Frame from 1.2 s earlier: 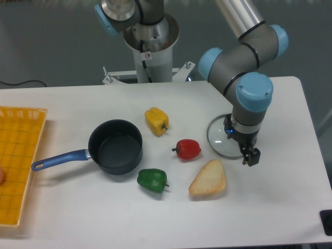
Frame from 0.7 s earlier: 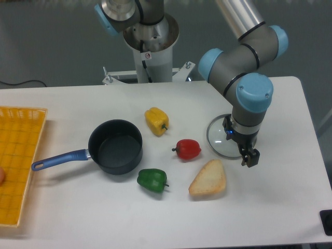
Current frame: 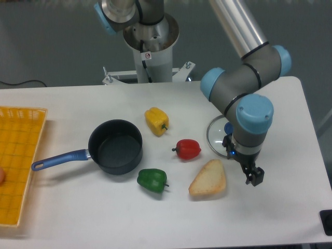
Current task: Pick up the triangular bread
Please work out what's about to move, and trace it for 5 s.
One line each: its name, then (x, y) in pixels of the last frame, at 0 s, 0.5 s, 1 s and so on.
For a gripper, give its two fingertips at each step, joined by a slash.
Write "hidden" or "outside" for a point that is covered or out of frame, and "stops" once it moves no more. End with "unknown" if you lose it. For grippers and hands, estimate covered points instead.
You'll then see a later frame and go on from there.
triangular bread slice: (209, 179) (209, 179) (209, 179) (209, 183) (210, 188) (210, 187) (208, 182) (208, 183) (208, 185) (212, 185) (214, 184)
gripper: (248, 181)/(231, 158) (240, 187)/(219, 167) (236, 189)/(215, 171) (231, 193)/(212, 177) (219, 185)/(219, 185) (220, 184)/(220, 184) (222, 181)/(222, 181) (219, 182)/(211, 175) (215, 178)/(215, 178) (216, 179)/(216, 179) (218, 176)/(218, 176)

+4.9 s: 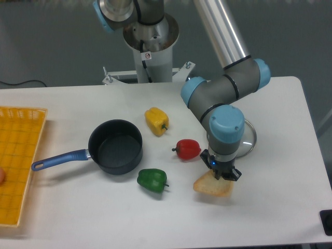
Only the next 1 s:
triangular bread slice: (214, 184) (215, 181) (210, 166)
gripper: (218, 177)/(218, 177) (220, 174)/(220, 174) (215, 159)/(215, 159)

